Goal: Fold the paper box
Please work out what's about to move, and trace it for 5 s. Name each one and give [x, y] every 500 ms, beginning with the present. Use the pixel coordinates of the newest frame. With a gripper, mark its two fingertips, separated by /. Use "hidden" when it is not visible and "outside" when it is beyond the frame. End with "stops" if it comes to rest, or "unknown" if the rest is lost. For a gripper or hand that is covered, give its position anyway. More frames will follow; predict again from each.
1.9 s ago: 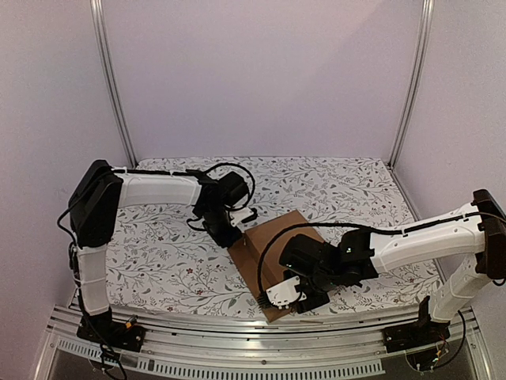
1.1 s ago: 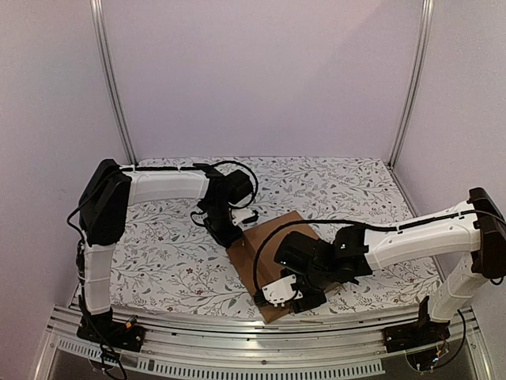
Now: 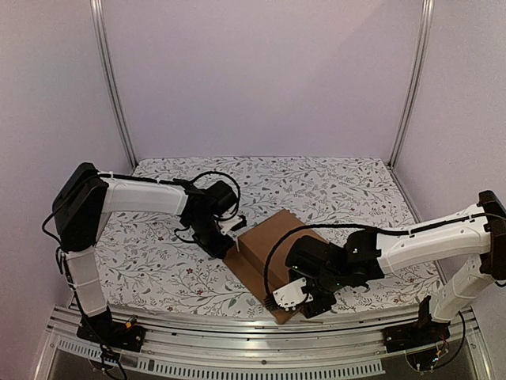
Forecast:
robot's left gripper: [224, 258]/[224, 258] [222, 255]/[222, 255] [224, 252]/[224, 252] [226, 248]/[226, 248] [228, 245]/[228, 245] [234, 240]/[234, 241] [231, 244]/[234, 248] [228, 241]/[233, 248] [233, 231]/[239, 237] [239, 238]/[239, 238] [236, 239]/[236, 239]
robot's right gripper: [302, 308]/[293, 282] [298, 302]/[291, 279] [297, 301]/[290, 279] [296, 301]/[290, 279] [295, 302]/[288, 280] stops

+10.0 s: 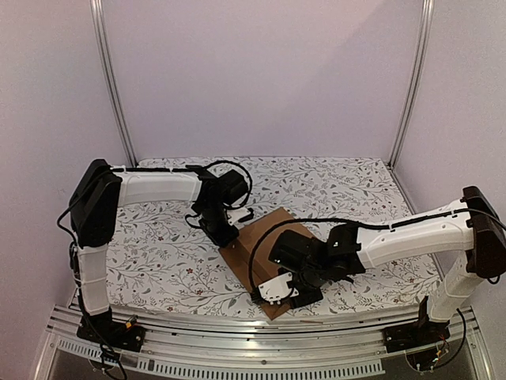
brown cardboard box: [280, 258] [282, 257] [287, 255] [292, 253] [293, 253] [292, 253] [284, 262] [278, 268] [278, 268] [282, 263] [278, 261]
robot's left gripper: [226, 247]/[226, 247] [225, 247]/[226, 248] [227, 250]/[228, 251] [225, 249]/[230, 255] [208, 242]/[219, 247] [202, 239]/[214, 241] [191, 244]/[210, 245] [218, 229]/[239, 230] [208, 246]/[228, 247] [207, 251]/[228, 252] [204, 253]/[226, 253]
robot's right gripper: [290, 301]/[283, 283] [289, 300]/[284, 282] [303, 296]/[297, 274] [330, 273]/[326, 249] [330, 232]/[338, 214] [326, 231]/[331, 227] [326, 267]/[329, 266] [338, 248]/[338, 238] [322, 253]/[321, 246] [321, 257]/[320, 251] [336, 262]/[335, 256]

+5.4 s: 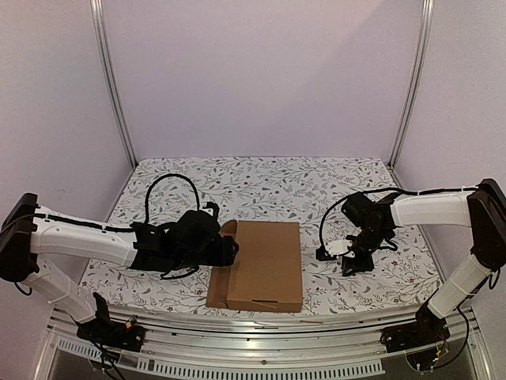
brown cardboard box: [258, 266] [258, 266] [261, 263] [267, 259] [284, 250] [297, 246] [302, 245] [302, 245] [316, 235] [339, 221] [326, 222]
robot's left gripper: [216, 247]/[237, 247] [191, 252]/[212, 249] [186, 253]/[206, 249] [187, 259]/[208, 254] [210, 256]/[227, 253] [224, 253]/[241, 251] [227, 254]/[243, 252] [228, 255]/[244, 253] [228, 254]/[245, 253] [273, 237]/[288, 236] [281, 226]/[296, 226]
robot's right gripper: [345, 274]/[344, 269] [308, 244]/[308, 239] [292, 256]/[293, 253] [303, 245]/[304, 244] [315, 234]/[316, 234] [331, 224]/[332, 225] [338, 220]/[339, 221] [337, 227]/[339, 228] [344, 225]/[346, 226] [348, 234]/[351, 235] [334, 244]/[337, 245]

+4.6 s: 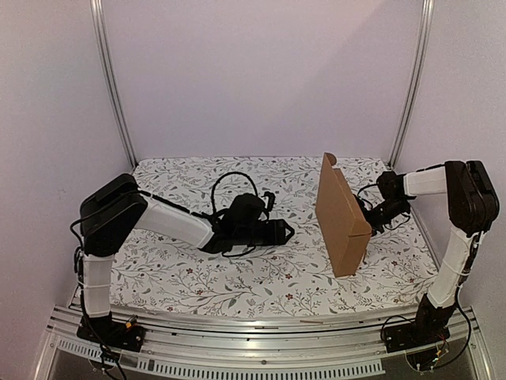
brown cardboard box: [342, 219] [323, 222] [294, 226] [272, 229] [262, 228] [260, 228] [260, 228] [260, 228] [260, 231] [259, 236] [259, 241]
robot's left gripper: [278, 233]/[293, 232] [280, 226]/[295, 226] [259, 209]/[277, 210] [238, 205]/[258, 207] [236, 189]/[254, 191] [221, 183]/[239, 184] [197, 256]/[215, 261] [215, 270]/[235, 276] [214, 261]/[235, 264] [197, 256]/[219, 255] [213, 292]/[227, 299]
robot's right gripper: [348, 235]/[350, 236] [332, 246]/[335, 248] [307, 266]/[309, 268] [289, 285]/[292, 287] [290, 288]/[294, 290] [316, 208]/[320, 203] [312, 155]/[318, 151] [281, 183]/[287, 182] [274, 202]/[280, 203] [292, 219]/[297, 218] [300, 199]/[306, 198]

